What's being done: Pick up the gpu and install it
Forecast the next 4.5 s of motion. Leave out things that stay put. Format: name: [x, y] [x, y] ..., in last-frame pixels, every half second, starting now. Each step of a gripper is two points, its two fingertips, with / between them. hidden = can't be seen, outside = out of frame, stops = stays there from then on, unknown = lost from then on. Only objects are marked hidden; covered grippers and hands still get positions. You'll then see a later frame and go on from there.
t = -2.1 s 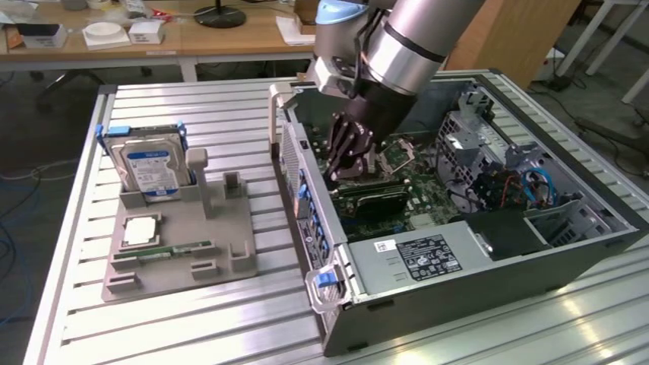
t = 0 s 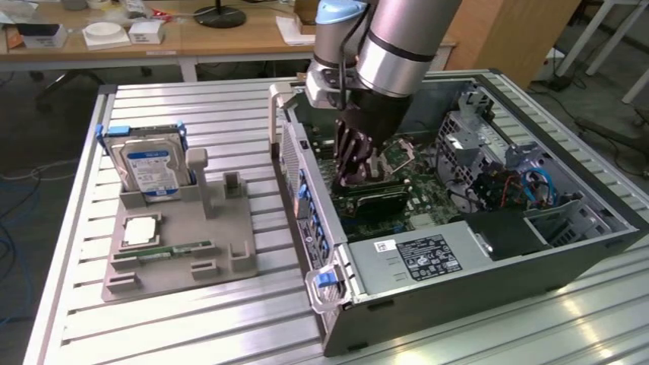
gripper: [338, 194]/[338, 194] [337, 197]/[337, 197] [337, 199]/[337, 200] [337, 201]/[337, 201] [337, 202]/[338, 202] [337, 202]/[337, 203] stops

